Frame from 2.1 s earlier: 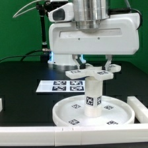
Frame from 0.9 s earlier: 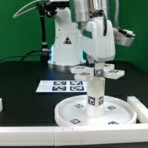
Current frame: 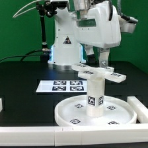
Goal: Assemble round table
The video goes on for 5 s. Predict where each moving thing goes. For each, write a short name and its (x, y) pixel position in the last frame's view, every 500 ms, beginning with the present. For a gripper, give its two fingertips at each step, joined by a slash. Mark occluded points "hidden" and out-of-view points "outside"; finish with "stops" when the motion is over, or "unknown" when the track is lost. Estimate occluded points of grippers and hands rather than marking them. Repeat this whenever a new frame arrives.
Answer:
white cross-shaped table base: (98, 73) (98, 73) (98, 73) (98, 73) (98, 73) (98, 73) (98, 73) (98, 73) (98, 73) (97, 73) (95, 72)
gripper: (92, 62)/(102, 66) (90, 63)/(113, 65) (88, 65)/(115, 64) (88, 65)/(115, 62) (89, 66)/(112, 62) (94, 68)/(105, 63) (97, 68)/(98, 63) (103, 69)/(94, 64) (102, 72)/(93, 66) (100, 77)/(92, 70) (96, 76)/(90, 71)

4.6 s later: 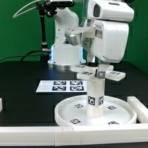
white cross-shaped table base: (97, 73) (94, 72) (92, 72) (92, 72) (92, 72) (93, 73) (93, 74) (96, 73) (96, 74) stops
white cylindrical table leg: (96, 97) (93, 97) (91, 97) (91, 97) (90, 97) (91, 97) (93, 97) (94, 97) stops
white round tabletop: (96, 114) (93, 114) (91, 114) (91, 114) (90, 114) (91, 114) (93, 114) (94, 114) (95, 114) stops
gripper: (100, 77)/(91, 70) (95, 76)/(90, 71) (89, 76)/(90, 71) (85, 75)/(96, 72) (83, 74)/(98, 73) (82, 74)/(101, 74) (84, 73)/(103, 75) (88, 73)/(103, 76) (93, 73)/(100, 76) (94, 62)/(107, 66) (92, 60)/(110, 63)

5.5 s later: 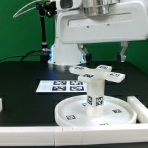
white cross-shaped table base: (97, 74) (97, 74) (97, 74) (97, 74) (97, 74) (97, 74) (97, 74) (97, 74) (97, 74) (93, 74) (92, 74)
white cylindrical table leg: (96, 97) (96, 97) (96, 97) (96, 97) (96, 97) (96, 97) (96, 97) (96, 97) (96, 97) (92, 97) (91, 97)
white round tabletop: (96, 114) (96, 114) (96, 114) (96, 114) (96, 114) (96, 114) (96, 114) (96, 114) (96, 114) (92, 113) (92, 113)
gripper: (91, 61)/(118, 61) (88, 63)/(116, 60) (88, 65)/(112, 60) (92, 65)/(106, 59) (94, 65)/(100, 59) (100, 66)/(95, 59) (99, 71)/(93, 64) (100, 74)/(94, 66) (98, 77)/(92, 68) (93, 76)/(90, 70) (91, 76)/(89, 70)

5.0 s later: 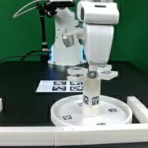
white cross-shaped table base: (92, 74) (89, 73) (89, 73) (90, 73) (92, 74) (93, 74) (94, 74) (96, 74) (97, 75) (96, 75) (95, 76)
white cylindrical table leg: (91, 97) (89, 97) (89, 97) (89, 97) (90, 97) (91, 96) (92, 96) (95, 96) (95, 97) stops
white round tabletop: (92, 113) (89, 113) (89, 113) (89, 113) (90, 113) (91, 112) (92, 112) (95, 112) (95, 113) stops
gripper: (91, 76)/(89, 70) (86, 76)/(92, 70) (83, 75)/(95, 71) (81, 74)/(98, 72) (81, 73)/(100, 73) (84, 72)/(101, 74) (87, 71)/(101, 75) (92, 71)/(102, 75) (96, 72)/(98, 77) (100, 72)/(96, 78) (102, 61)/(100, 66)

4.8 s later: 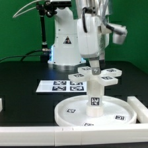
gripper: (101, 67)/(98, 73) (102, 63)/(101, 68) (97, 64)/(110, 67) (93, 65)/(114, 66) (88, 66)/(116, 65) (86, 67)/(113, 64) (87, 70)/(108, 65) (90, 70)/(105, 65) (88, 74)/(103, 69) (87, 77)/(102, 72) (86, 78)/(100, 73)

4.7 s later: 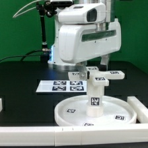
white cross-shaped table base: (96, 76) (94, 76) (92, 76) (91, 76) (90, 76) (92, 76) (93, 76) (96, 76) stops
white cylindrical table leg: (95, 98) (93, 98) (91, 98) (91, 98) (91, 98) (91, 98) (93, 98) (95, 98) stops
white round tabletop: (96, 114) (94, 114) (92, 113) (91, 113) (91, 113) (92, 114) (93, 114) (96, 114) stops
gripper: (86, 78)/(101, 72) (87, 78)/(97, 74) (84, 78)/(99, 74) (81, 77)/(99, 75) (82, 76)/(100, 76) (83, 76)/(101, 77) (87, 75)/(100, 78) (92, 75)/(100, 78) (95, 75)/(97, 79) (97, 74)/(97, 80) (98, 67)/(100, 72)

